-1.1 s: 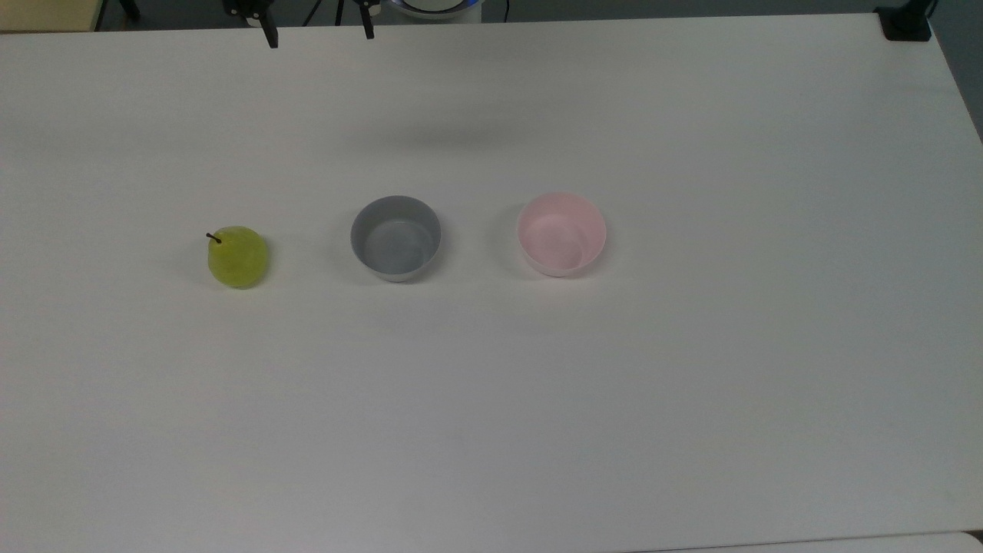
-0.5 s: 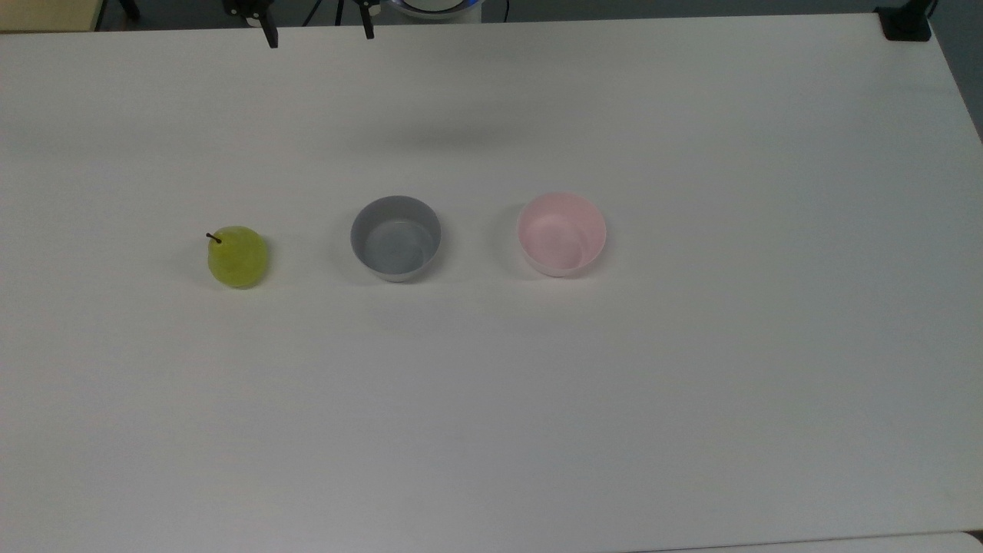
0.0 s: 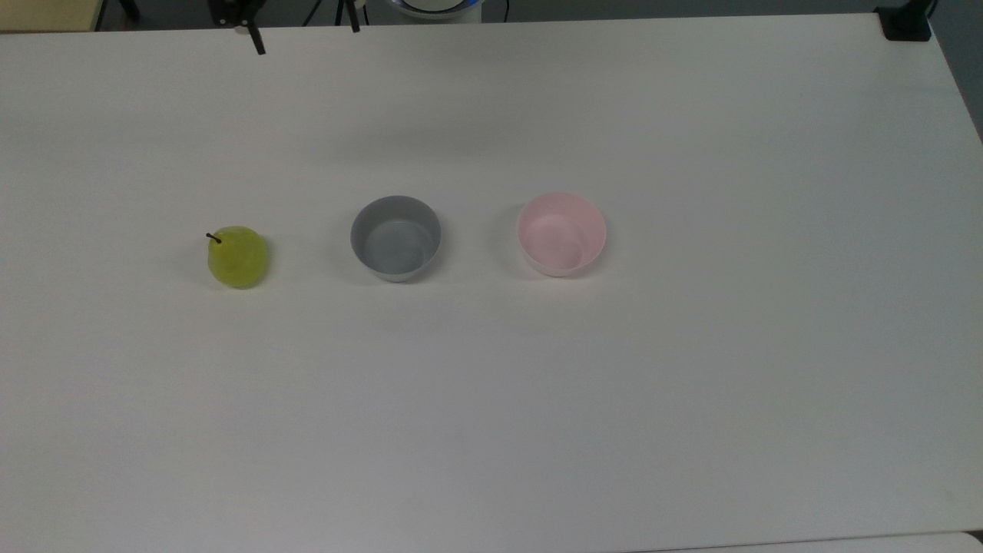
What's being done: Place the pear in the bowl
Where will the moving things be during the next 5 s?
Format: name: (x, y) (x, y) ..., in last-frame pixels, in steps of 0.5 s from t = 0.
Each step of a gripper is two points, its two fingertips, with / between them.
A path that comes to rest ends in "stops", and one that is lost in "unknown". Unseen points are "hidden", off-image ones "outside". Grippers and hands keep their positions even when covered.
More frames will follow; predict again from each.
green pear: (238, 257) (238, 257) (238, 257) (238, 257) (235, 256) (225, 239) (243, 158) (297, 89) (371, 60) (432, 76) (469, 108)
black robot gripper: (263, 54)/(356, 31) (168, 63)/(265, 43) (123, 155)/(216, 143) (163, 232)/(245, 228) (184, 254)/(257, 250) (192, 239)/(252, 238) (206, 159)/(273, 157) (259, 93)/(329, 87) (335, 67)/(405, 53) (398, 88)/(464, 68) (439, 122)/(500, 98)

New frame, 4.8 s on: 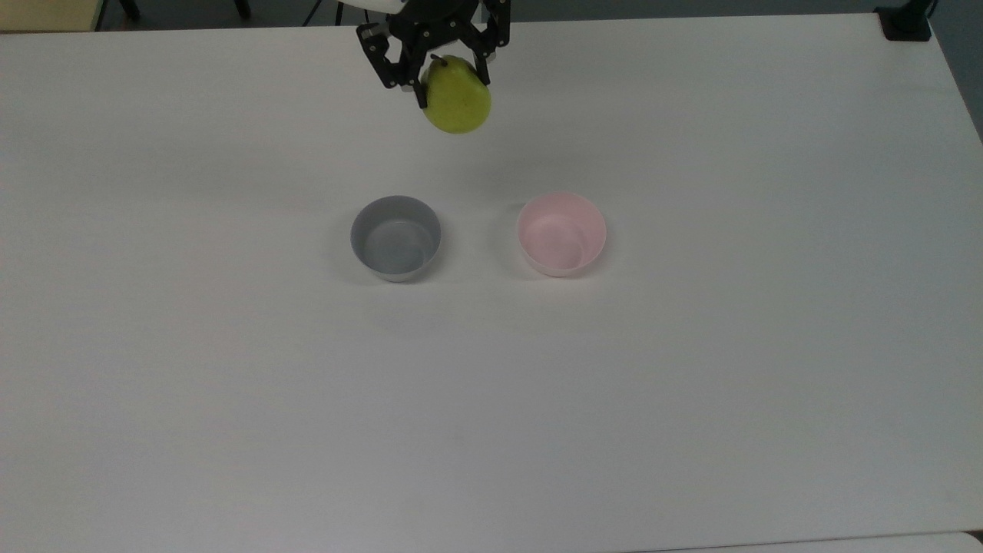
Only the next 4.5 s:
green pear: (455, 94) (502, 141) (536, 183) (553, 214) (556, 224) (554, 229) stops
black robot gripper: (424, 108)/(487, 84) (473, 155)/(530, 129) (509, 195)/(562, 171) (527, 223)/(579, 205) (530, 232)/(581, 213) (521, 213)/(586, 192) (466, 142)/(546, 123) (404, 66)/(495, 51) outside (280, 22)/(376, 11)

